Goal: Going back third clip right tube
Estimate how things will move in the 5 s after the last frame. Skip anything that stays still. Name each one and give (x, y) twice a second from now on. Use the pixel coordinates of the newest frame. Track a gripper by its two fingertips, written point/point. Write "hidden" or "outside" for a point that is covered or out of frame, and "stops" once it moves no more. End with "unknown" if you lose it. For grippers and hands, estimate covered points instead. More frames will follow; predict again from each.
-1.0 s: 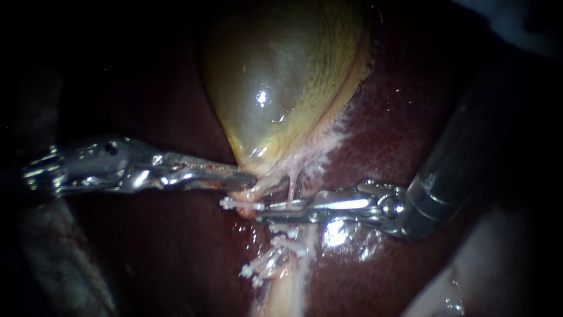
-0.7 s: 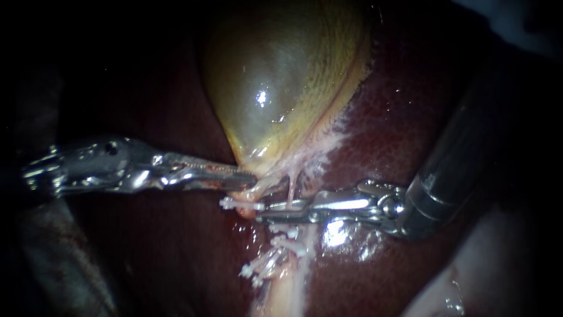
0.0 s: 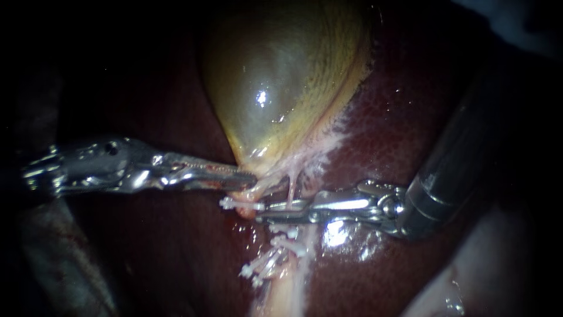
right gripper: (261, 210)/(257, 217) (264, 205)/(258, 221) (270, 208)/(266, 232) (266, 206)/(261, 234) (265, 203)/(259, 231) (264, 200)/(259, 227) (266, 199)/(259, 225) (272, 198)/(265, 223) (288, 194)/(279, 221) (316, 189)/(304, 213) (348, 174)/(341, 202)

